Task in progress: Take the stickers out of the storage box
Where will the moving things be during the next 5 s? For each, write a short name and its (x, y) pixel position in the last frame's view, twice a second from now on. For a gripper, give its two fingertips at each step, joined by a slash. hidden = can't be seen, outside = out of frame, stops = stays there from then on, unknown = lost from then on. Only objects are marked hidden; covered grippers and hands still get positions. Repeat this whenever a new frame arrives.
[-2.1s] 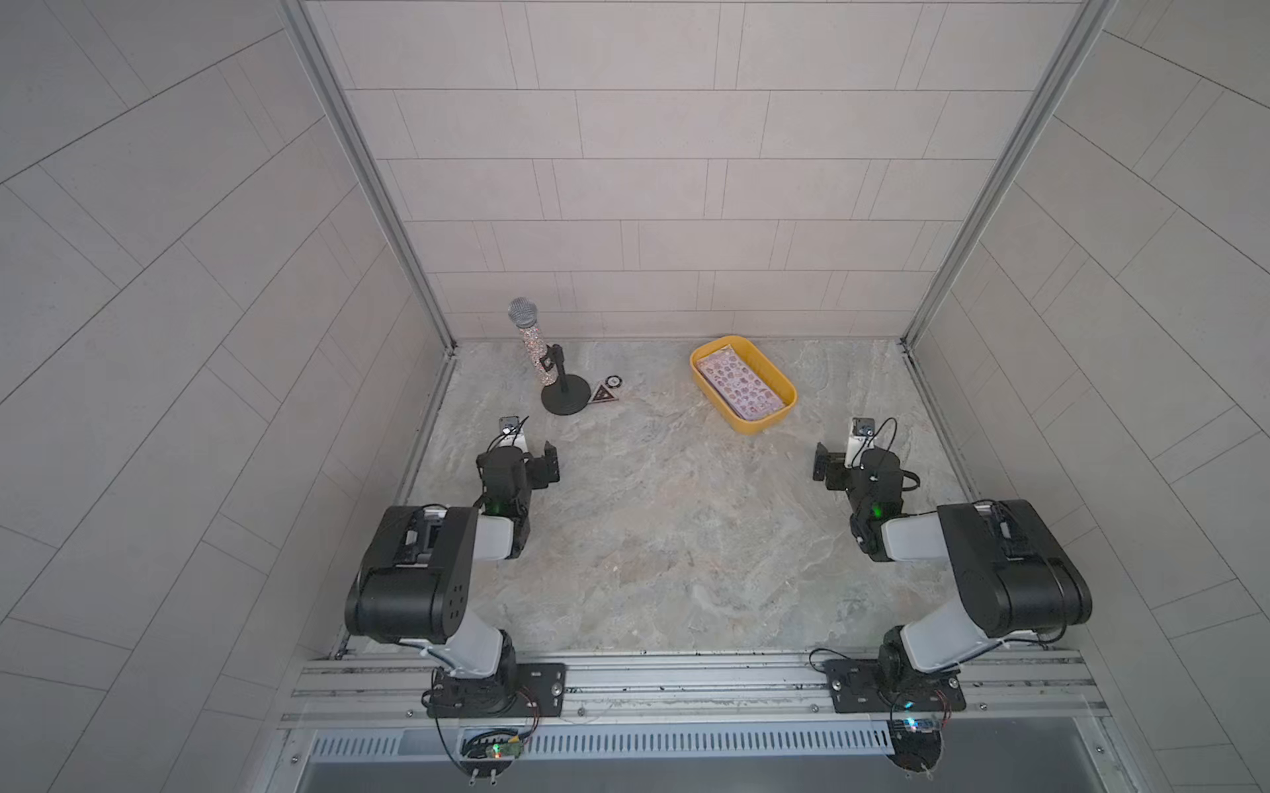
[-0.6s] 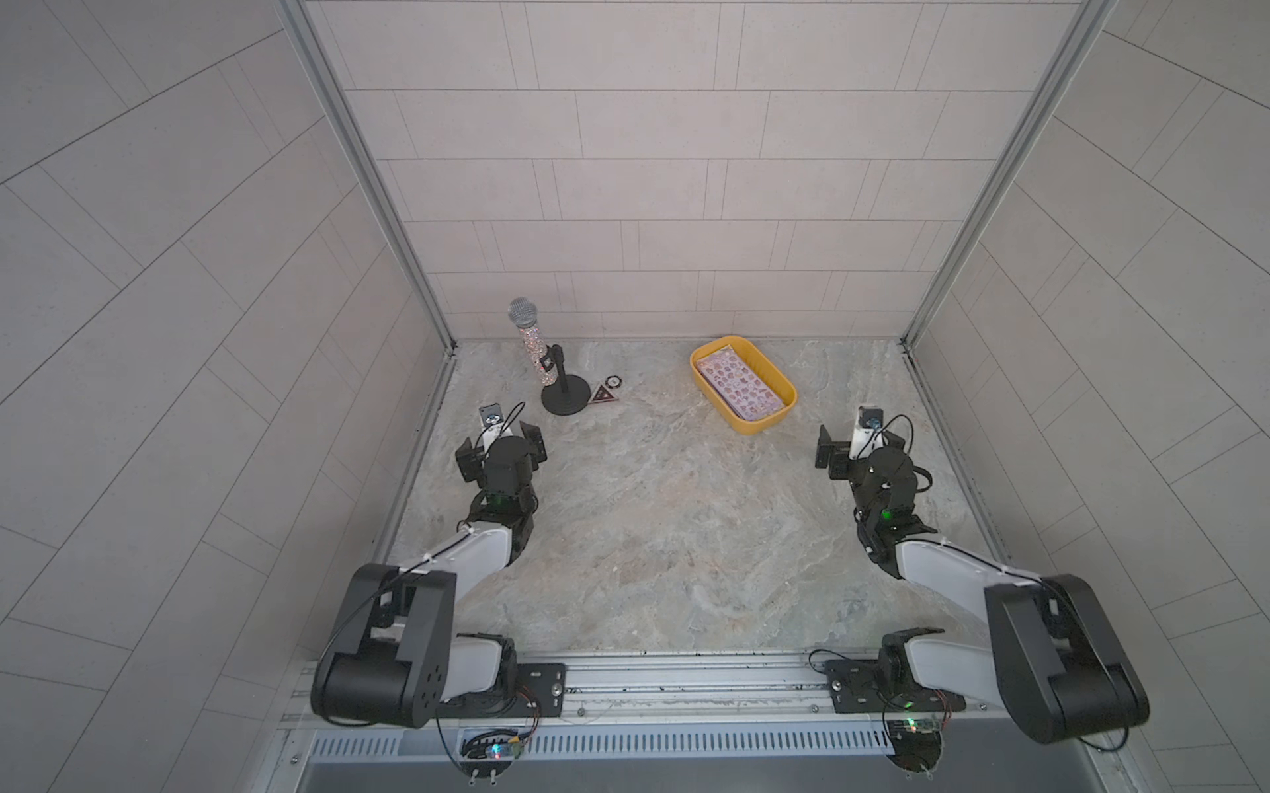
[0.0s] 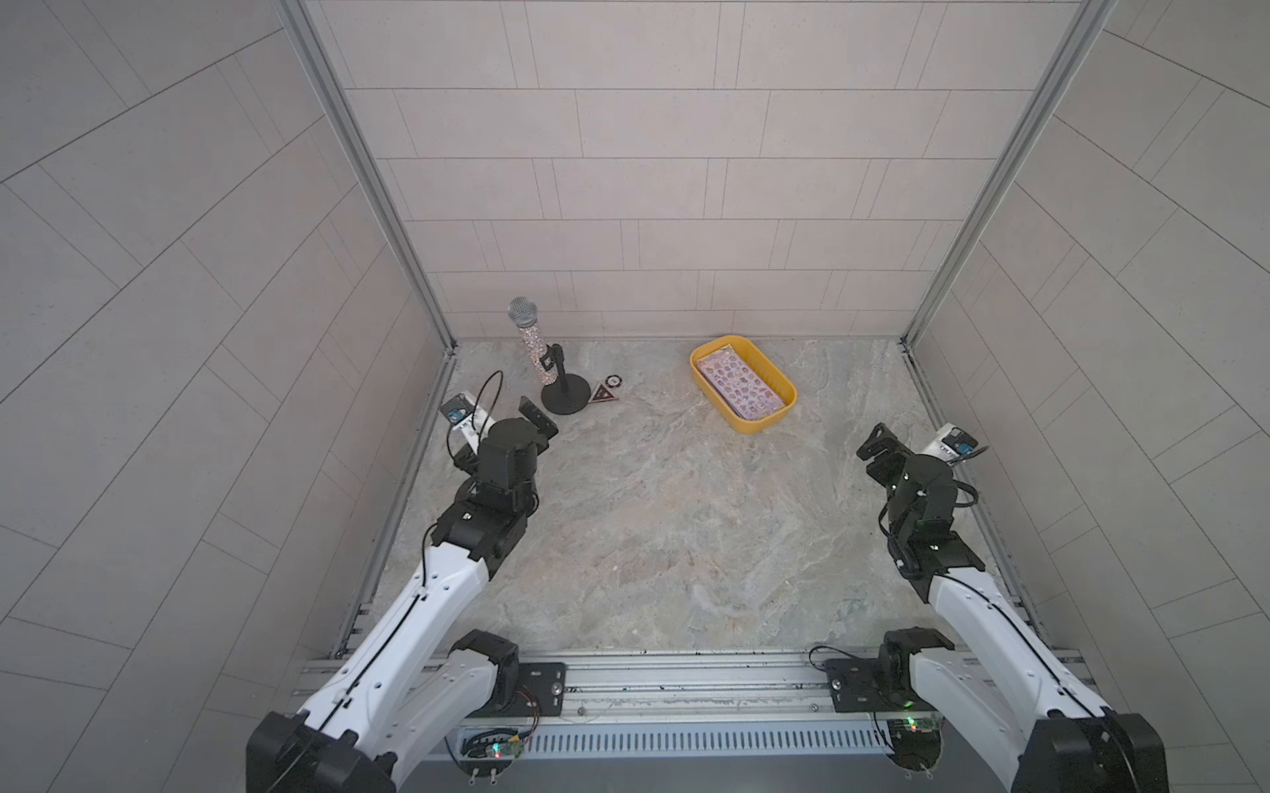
yellow storage box: (744, 383) (744, 383) (741, 384) (745, 398) (718, 435) (679, 471) (667, 483) (670, 482) (674, 482) (675, 484) (678, 495)
pink sticker sheet: (740, 385) (740, 385) hidden (748, 406) (718, 435) (680, 472) (668, 486) (670, 488) (674, 489) stops
left gripper: (528, 400)/(462, 448) (587, 437)/(547, 443) (589, 453)/(556, 456) (591, 452)/(557, 456) (591, 453)/(558, 456) (589, 452)/(556, 455) (602, 457)/(579, 468) (628, 468)/(618, 491) (654, 507)/(641, 519) (659, 515)/(649, 521) (648, 518)/(638, 521)
right gripper: (877, 424)/(929, 460) (729, 398)/(768, 403) (704, 404)/(726, 404) (708, 419)/(723, 416) (688, 468)/(701, 463) (654, 512)/(667, 506) (682, 511)/(695, 515) (751, 487)/(761, 508) (752, 474)/(762, 501) stops

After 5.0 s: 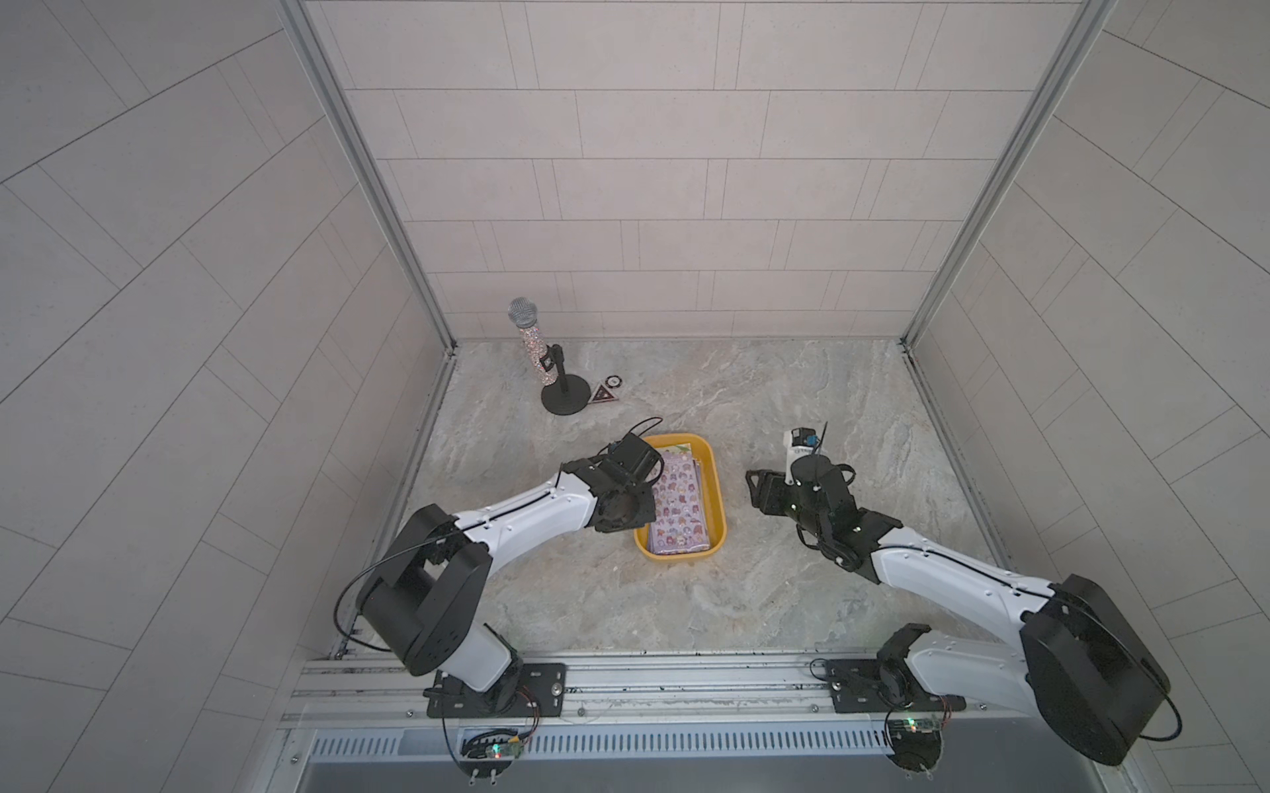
yellow storage box: (679, 496) (671, 486) (666, 478) (661, 474) (661, 475) (659, 476) (657, 478) (657, 478) (650, 475) (627, 469) (610, 460)
pink sticker sheet: (677, 500) (671, 490) (665, 482) (661, 478) (659, 479) (657, 480) (657, 482) (668, 481) (677, 476) (707, 458) (740, 409)
yellow-green sticker sheet: hidden hidden (667, 476) (665, 474) (665, 475) (663, 476) (661, 476) (661, 476) (655, 473) (634, 466) (615, 460)
light blue sticker sheet: hidden hidden hidden hidden hidden hidden hidden (657, 478) (650, 475) (627, 468) (610, 460)
left gripper: (649, 517)/(639, 521) (640, 519)/(630, 521) (634, 518)/(626, 520) (631, 515)/(623, 517) (631, 517)/(623, 519) (629, 518)/(621, 520) (627, 519)/(619, 521) (627, 519)/(619, 521) (624, 519)/(616, 521) (608, 516)/(600, 518) (597, 511)/(589, 513)
right gripper: (748, 472)/(756, 500) (733, 464)/(752, 498) (683, 478)/(701, 502) (675, 478)/(685, 498) (668, 481)/(678, 498) (666, 484)/(675, 497) (674, 488)/(679, 496) (688, 487)/(692, 495) (701, 483)/(703, 490) (727, 465)/(729, 473) (754, 413)/(756, 421)

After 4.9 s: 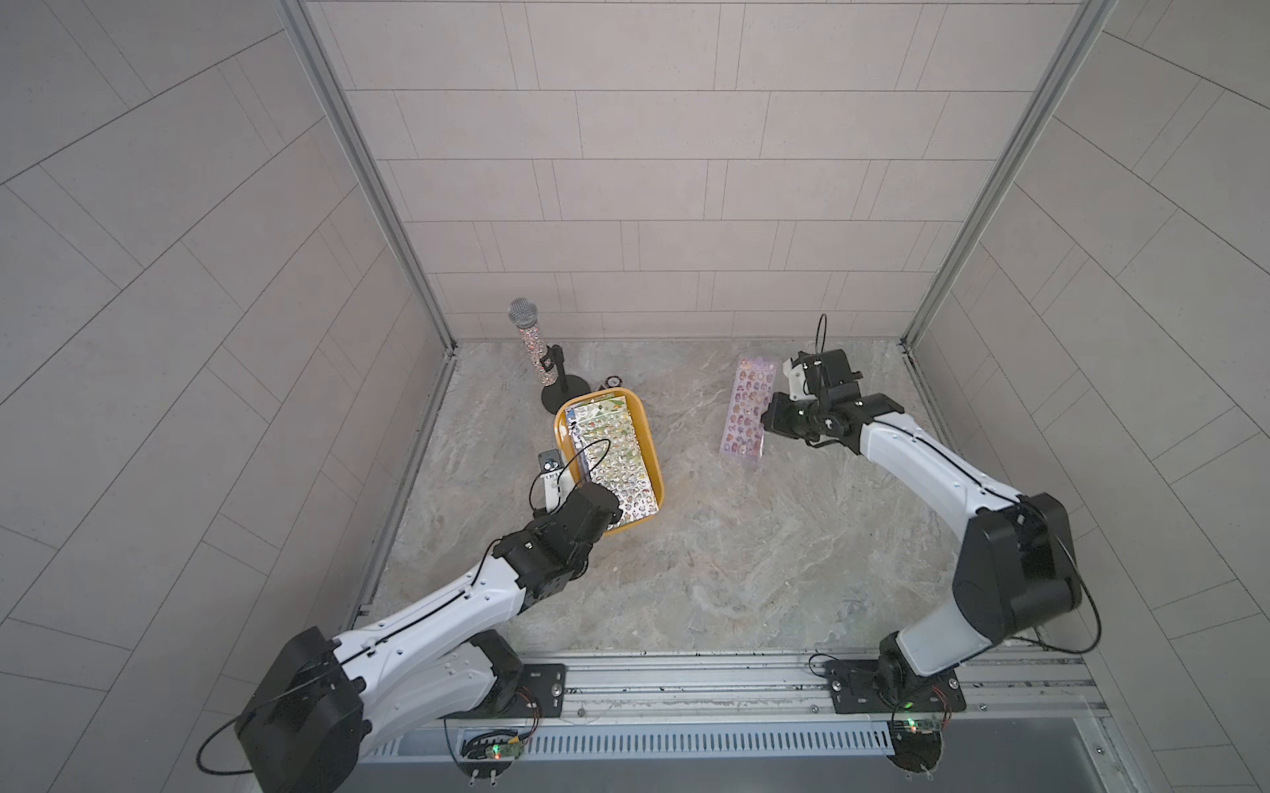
yellow storage box: (609, 460) (613, 464) (617, 469) (621, 470) (623, 472) (631, 476) (648, 482) (661, 480) stops
pink sticker sheet: (748, 410) (716, 407) (719, 415) stops
yellow-green sticker sheet: (615, 460) (617, 464) (623, 469) (627, 472) (629, 474) (637, 478) (654, 484) (669, 482) stops
light blue sticker sheet: (609, 460) (613, 464) (617, 469) (621, 470) (623, 472) (631, 476) (648, 482) (661, 480) stops
left gripper: (597, 511)/(589, 513) (599, 513)/(591, 515) (604, 516)/(596, 518) (605, 517)/(597, 519) (607, 517)/(599, 519) (611, 519)/(603, 521) (622, 523)/(614, 525) (631, 521)/(623, 523) stops
right gripper: (762, 416)/(764, 424) (730, 405)/(732, 411) (736, 409)/(739, 415) (742, 414)/(748, 418) (742, 412)/(750, 418) (754, 414)/(768, 424) (727, 433)/(745, 449) (673, 506)/(695, 525) (677, 498)/(693, 521) (679, 502)/(690, 521) (682, 499)/(688, 510)

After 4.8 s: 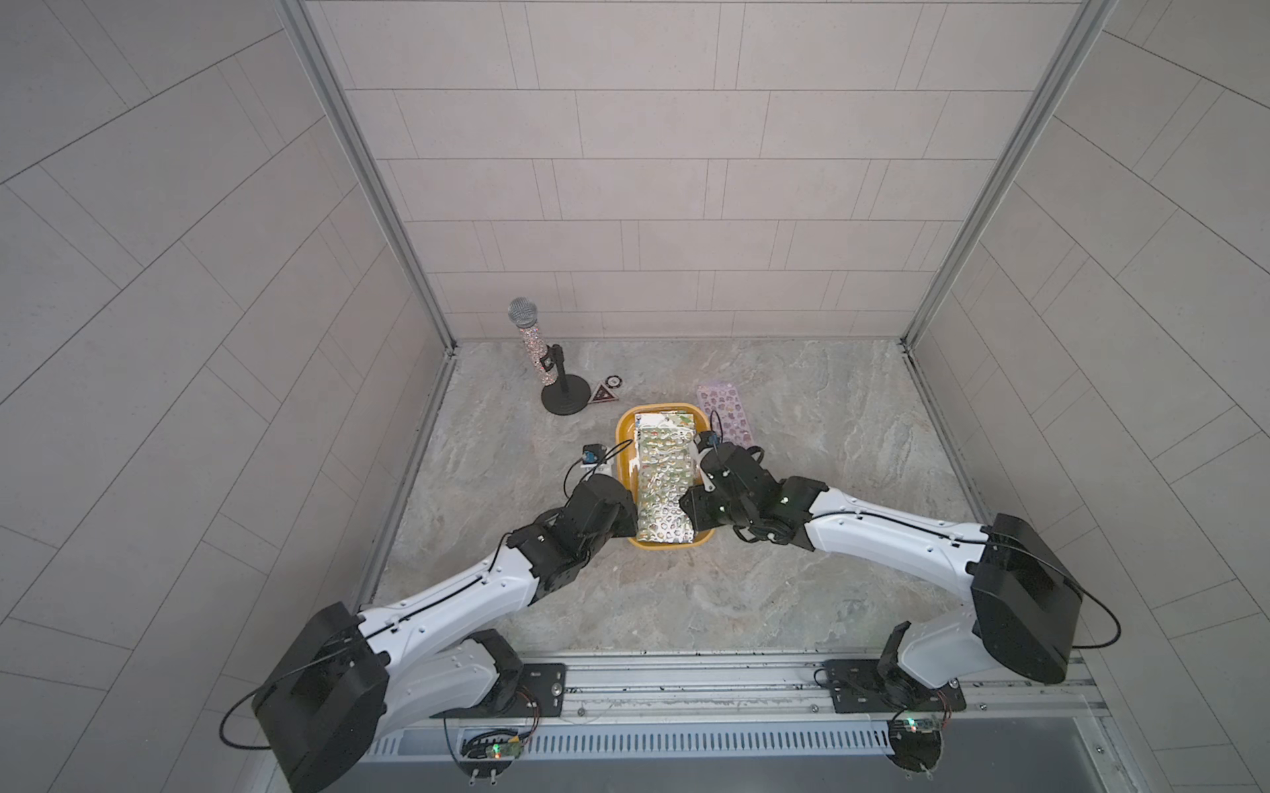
yellow storage box: (665, 476) (663, 476) (647, 470) (630, 464) (624, 462) (627, 465) (630, 467) stops
yellow-green sticker sheet: (667, 478) (665, 474) (715, 447) (768, 412) (781, 392) (780, 398) (778, 405) stops
light blue sticker sheet: (665, 476) (663, 476) (647, 470) (630, 464) (624, 462) (627, 465) (630, 467) stops
left gripper: (635, 519)/(627, 521) (633, 519)/(625, 521) (622, 518)/(614, 520) (608, 516)/(600, 518) (604, 518)/(596, 520) (606, 519)/(598, 521) stops
right gripper: (679, 502)/(687, 513) (687, 496)/(690, 504) (728, 471)/(732, 478) (774, 436)/(777, 442) (788, 405)/(790, 411) (789, 409)/(793, 415) (790, 414)/(795, 419) (787, 413)/(794, 419) (787, 412)/(795, 418) (779, 408)/(786, 418) (726, 437)/(742, 462)

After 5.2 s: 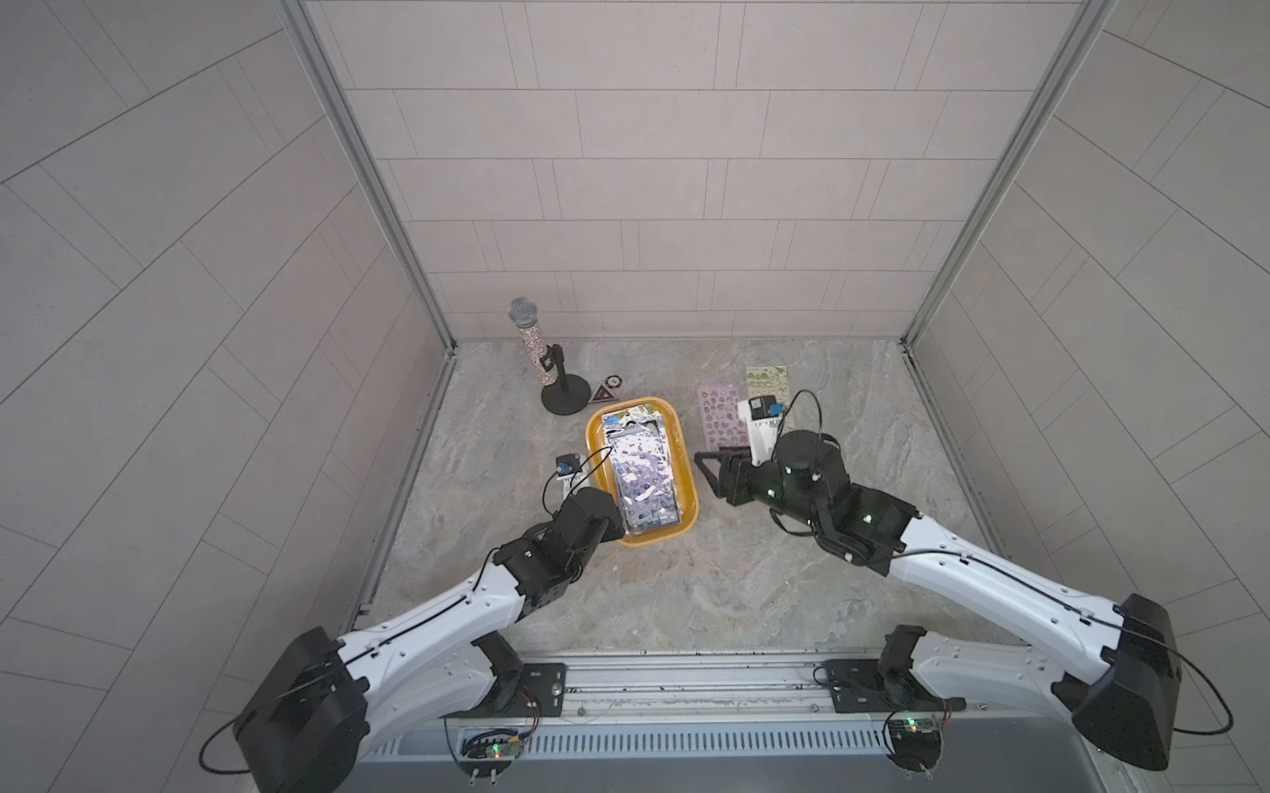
yellow storage box: (643, 470) (664, 480) (685, 489) (688, 492) (687, 492) (687, 492) (685, 488) (681, 486) (678, 485) (675, 484) (663, 481)
purple sticker sheet with black border: (645, 476) (666, 486) (687, 496) (687, 498) (680, 498) (674, 498) (674, 496) (671, 496) (667, 497) (670, 494) (700, 474)
light blue sticker sheet: (643, 470) (664, 480) (685, 489) (688, 492) (687, 492) (687, 492) (685, 488) (681, 486) (678, 485) (675, 482) (662, 479)
left gripper: (619, 523)/(611, 525) (635, 525)/(627, 527) (649, 526)/(641, 528) (652, 528)/(644, 530) (651, 528)/(643, 530) (649, 529)/(641, 531) (647, 527)/(639, 529) (644, 527)/(636, 529) (643, 527)/(635, 529) stops
right gripper: (695, 458)/(716, 492) (679, 481)/(697, 511) (684, 487)/(694, 514) (684, 494)/(690, 519) (679, 502)/(687, 526) (674, 510)/(683, 532) (682, 513)/(692, 533) (681, 516)/(690, 533) (676, 519)/(686, 532) (685, 516)/(691, 525) (717, 495)/(721, 503)

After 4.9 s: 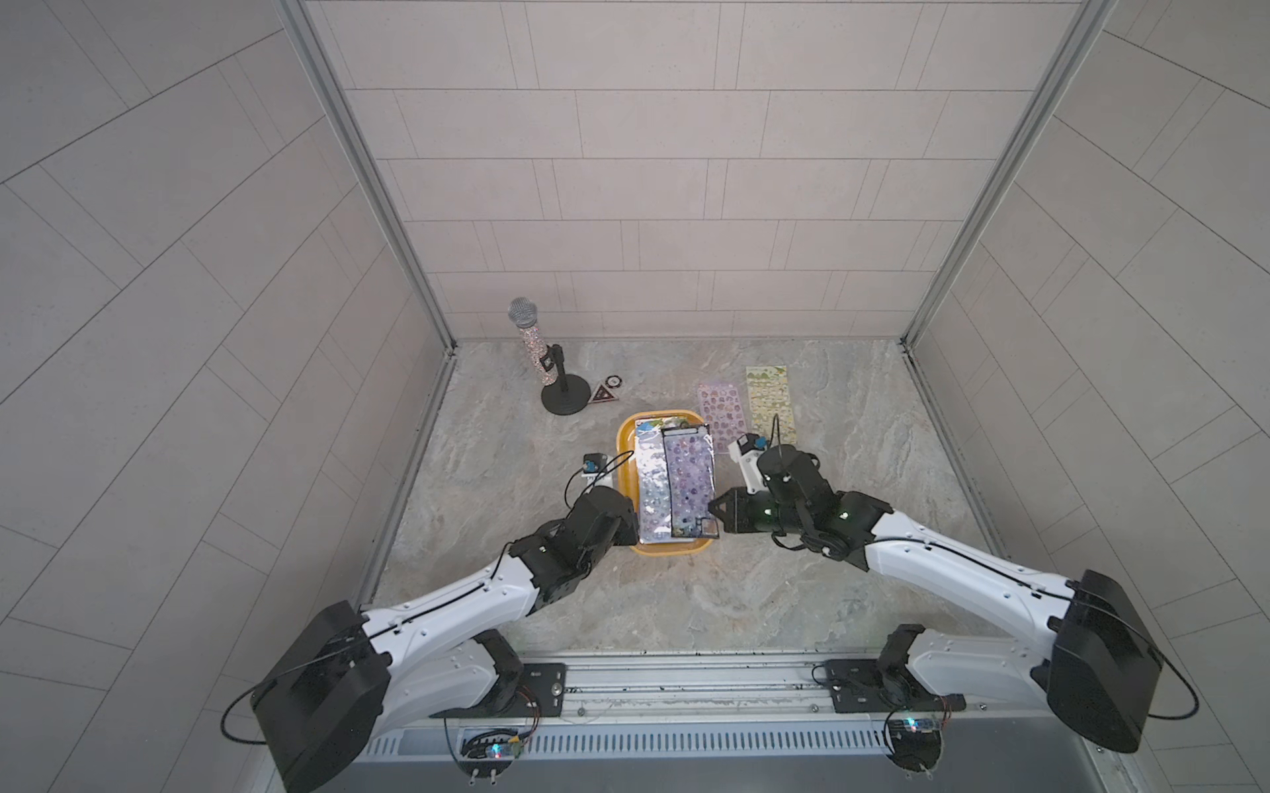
yellow storage box: (665, 482) (649, 474) stops
purple sticker sheet with black border: (690, 482) (763, 425) (820, 383) (822, 411) stops
light blue sticker sheet: (665, 480) (648, 473) (634, 467) (633, 466) (633, 466) (633, 466) (635, 468) (632, 468) (631, 468) (631, 468) (641, 469)
right gripper: (708, 504)/(712, 511) (772, 441)/(775, 449) (823, 391)/(825, 398) (827, 409)/(831, 415) (831, 418)/(837, 426) (822, 414)/(832, 422) (825, 434)/(833, 446) (822, 434)/(831, 445) (820, 432)/(830, 444) (821, 432)/(831, 444) (742, 472)/(760, 498)

